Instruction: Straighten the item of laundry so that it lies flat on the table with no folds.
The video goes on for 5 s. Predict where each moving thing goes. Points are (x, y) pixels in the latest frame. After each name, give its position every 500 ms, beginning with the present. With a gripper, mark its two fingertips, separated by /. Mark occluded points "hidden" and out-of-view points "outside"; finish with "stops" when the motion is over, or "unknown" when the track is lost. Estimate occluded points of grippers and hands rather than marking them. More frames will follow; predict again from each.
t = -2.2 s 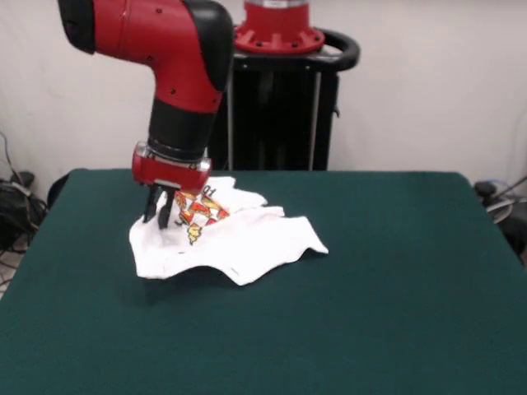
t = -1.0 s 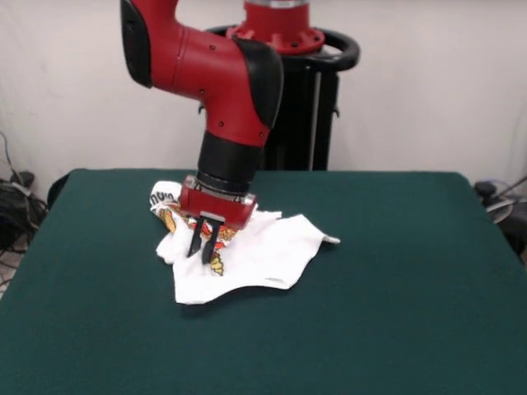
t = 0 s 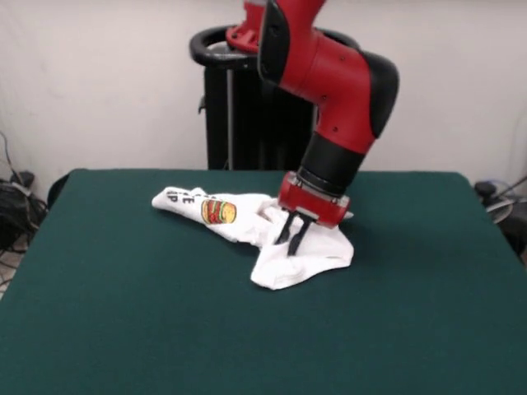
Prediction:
white printed t-shirt: (267, 233) (263, 234) (259, 230) (259, 231) (259, 232) (259, 232) (259, 232) (259, 232) (259, 232) (260, 230) (281, 224)
gripper: (287, 250)/(287, 250) (283, 253)/(263, 243) (256, 221)/(236, 210) (249, 199)/(228, 189) (261, 229)/(239, 222) (261, 241)/(238, 238) (276, 210)/(254, 209) (277, 203)/(254, 204) (230, 210)/(207, 211) (213, 224)/(191, 231) (270, 193)/(254, 207)

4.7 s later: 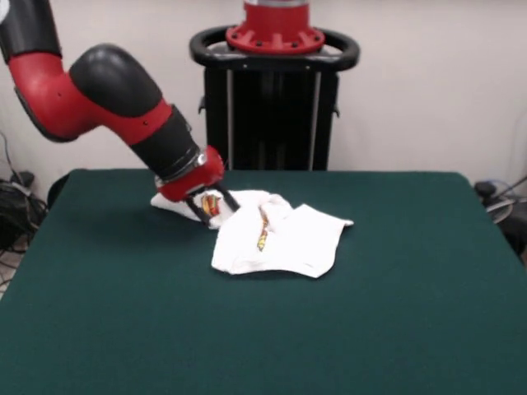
white printed t-shirt: (260, 230) (295, 220) (306, 223) (302, 229) stops
gripper: (254, 201)/(236, 213) (293, 185)/(278, 200) (289, 214)/(289, 214) (252, 248)/(252, 248) (229, 263)/(229, 263) (185, 223)/(169, 224) (253, 183)/(231, 190) (300, 188)/(277, 198) (317, 231)/(288, 237) (311, 230)/(286, 236) (308, 232)/(285, 237)

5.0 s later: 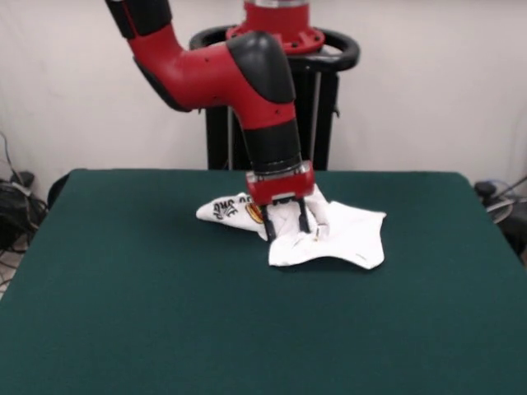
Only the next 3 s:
white printed t-shirt: (301, 225) (301, 225) (295, 225) (268, 226) (250, 228) (231, 232) (220, 235)
gripper: (308, 232)/(285, 237) (302, 235)/(284, 239) (281, 231)/(280, 231) (208, 228)/(207, 228) (188, 231)/(188, 231) (161, 216)/(161, 216) (135, 197)/(134, 197)

